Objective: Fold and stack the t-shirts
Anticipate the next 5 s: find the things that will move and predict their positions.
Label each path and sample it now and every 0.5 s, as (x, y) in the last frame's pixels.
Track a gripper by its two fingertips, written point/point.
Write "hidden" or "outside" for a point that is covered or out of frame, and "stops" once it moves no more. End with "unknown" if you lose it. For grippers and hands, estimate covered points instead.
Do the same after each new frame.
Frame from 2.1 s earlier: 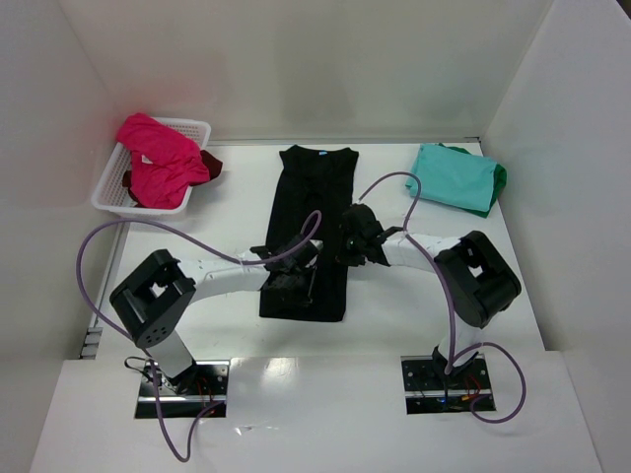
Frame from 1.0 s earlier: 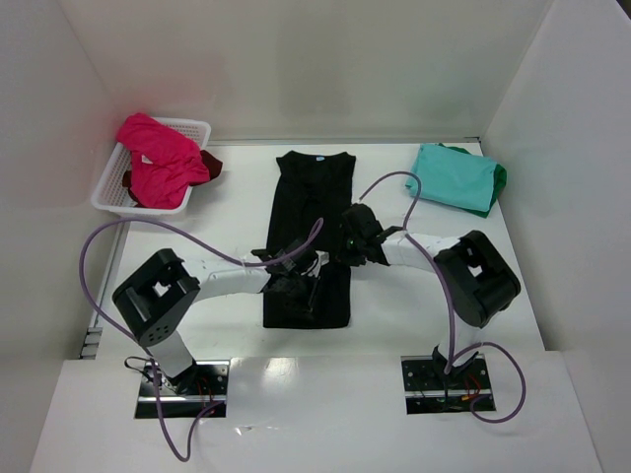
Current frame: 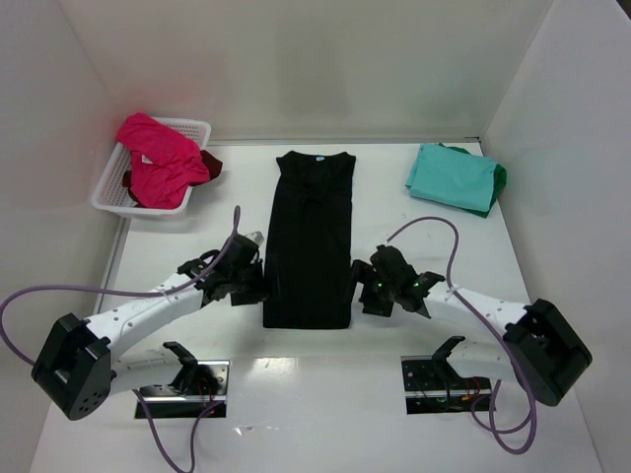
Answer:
black t-shirt: (311, 242) (311, 242) (311, 242) (312, 242) (314, 233) (313, 214) (312, 210) stops
robot's left gripper: (259, 301)/(286, 296) (258, 317)/(284, 312) (271, 320)/(290, 315) (279, 320)/(279, 320) (286, 289)/(286, 289) (286, 245)/(286, 245) (288, 212)/(288, 212) (275, 206)/(289, 203) (272, 196)/(286, 193) (285, 232)/(295, 231) (276, 246)/(283, 246)
robot's right gripper: (337, 300)/(362, 310) (327, 312)/(345, 318) (332, 322)/(340, 324) (342, 323)/(342, 323) (343, 301)/(343, 301) (341, 243)/(341, 243) (341, 207)/(341, 207) (333, 203)/(348, 208) (341, 198)/(345, 199) (332, 227)/(337, 228) (336, 243)/(343, 245)

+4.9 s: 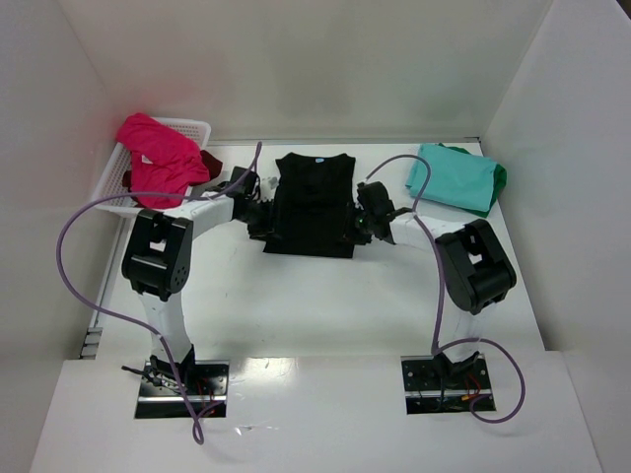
black t-shirt: (313, 207) (314, 210) (314, 210) (314, 210) (314, 211) (314, 216) (311, 231) (306, 238) (304, 233) (301, 208) (300, 194)
robot's left gripper: (276, 241)/(289, 239) (278, 257)/(278, 257) (270, 262)/(283, 260) (265, 255)/(277, 253) (269, 258)/(274, 257) (271, 259)/(271, 259) (277, 279)/(277, 279) (266, 268)/(266, 268) (259, 230)/(259, 230) (254, 205)/(254, 205) (256, 183)/(256, 183)
robot's right gripper: (335, 238)/(342, 240) (339, 248)/(349, 251) (346, 248)/(361, 252) (347, 260)/(362, 264) (347, 259)/(351, 260) (350, 259)/(350, 259) (357, 267)/(357, 267) (357, 265)/(357, 265) (344, 222)/(344, 222) (337, 191)/(337, 191) (338, 182)/(338, 182)

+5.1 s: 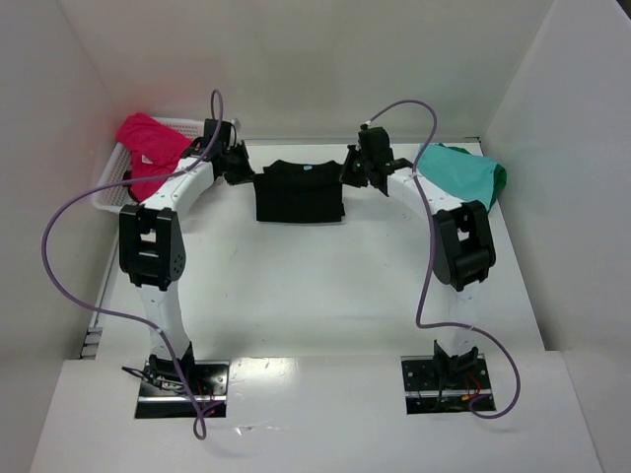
black t-shirt: (300, 192) (303, 213) (306, 235) (308, 255) (308, 247) (303, 228) (302, 209) (300, 197) stops
robot's left gripper: (256, 179)/(256, 179) (260, 211)/(260, 211) (274, 255)/(274, 255) (265, 254)/(265, 254) (259, 225)/(259, 225) (261, 206)/(261, 206) (256, 195)/(256, 195) (250, 186)/(259, 182) (241, 199)/(261, 190) (256, 218)/(274, 210) (270, 219)/(270, 219)
robot's right gripper: (337, 179)/(337, 179) (347, 206)/(347, 206) (343, 256)/(343, 256) (352, 256)/(352, 256) (348, 218)/(348, 218) (343, 198)/(343, 198) (339, 185)/(339, 185) (328, 168)/(339, 171) (329, 179)/(352, 186) (329, 202)/(351, 208) (335, 210)/(336, 211)

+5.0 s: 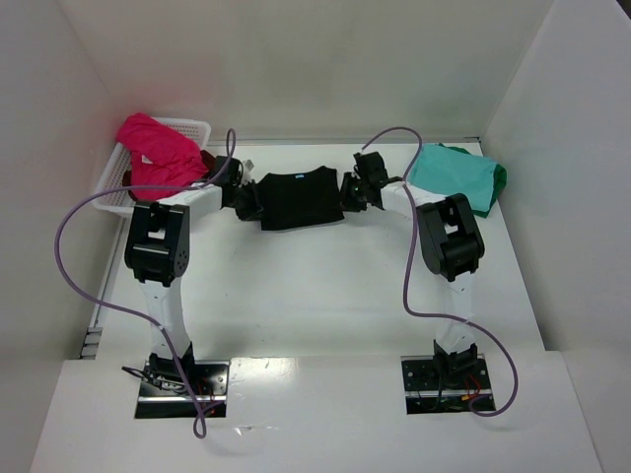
black t-shirt: (299, 199) (302, 221) (302, 258) (301, 266) (301, 267) (302, 265) (302, 265) (302, 265) (304, 263) (366, 184) (404, 163)
robot's left gripper: (270, 218)/(270, 218) (268, 240)/(268, 240) (268, 277)/(268, 277) (252, 266)/(274, 260) (262, 253)/(281, 249) (265, 256)/(283, 251) (261, 248)/(281, 242) (242, 216)/(264, 210) (238, 221)/(260, 215) (237, 225)/(258, 221) (238, 231)/(259, 226)
robot's right gripper: (334, 208)/(337, 208) (339, 236)/(339, 236) (340, 273)/(340, 273) (338, 259)/(367, 268) (339, 252)/(367, 259) (334, 260)/(360, 266) (329, 259)/(352, 264) (327, 260)/(341, 263) (337, 258)/(337, 258) (384, 170)/(384, 170) (422, 145)/(422, 145)

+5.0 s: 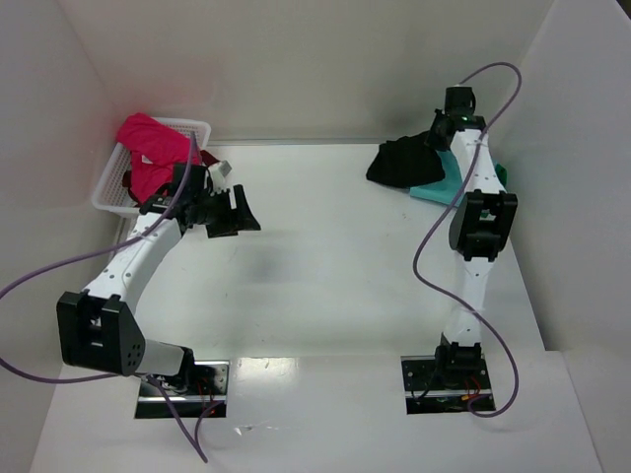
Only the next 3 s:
black t-shirt: (406, 162) (442, 151) (455, 156) (458, 165) (458, 171) stops
robot's left gripper: (238, 232)/(259, 227) (242, 236)/(262, 231) (243, 236)/(263, 231) (243, 236)/(264, 231) (244, 236)/(264, 232) (235, 226)/(258, 222) (213, 198)/(244, 196)
robot's right gripper: (431, 146)/(431, 146) (477, 139)/(477, 139) (490, 137)/(490, 137) (493, 163)/(493, 163) (489, 152)/(512, 163) (454, 154)/(485, 169) (448, 173)/(478, 191)

